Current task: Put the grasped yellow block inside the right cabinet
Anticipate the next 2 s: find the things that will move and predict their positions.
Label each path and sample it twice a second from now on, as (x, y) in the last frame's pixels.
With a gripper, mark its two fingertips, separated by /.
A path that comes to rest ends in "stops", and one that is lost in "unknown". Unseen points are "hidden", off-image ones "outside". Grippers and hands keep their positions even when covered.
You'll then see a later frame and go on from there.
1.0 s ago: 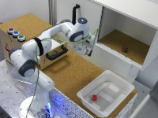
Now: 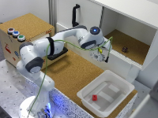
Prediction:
yellow block: (100, 51) (106, 47) (112, 45) stops
gripper: (102, 49)/(99, 48) (108, 45)/(105, 44) (114, 43)/(111, 42) (115, 44)/(112, 42) (116, 43)/(108, 39)

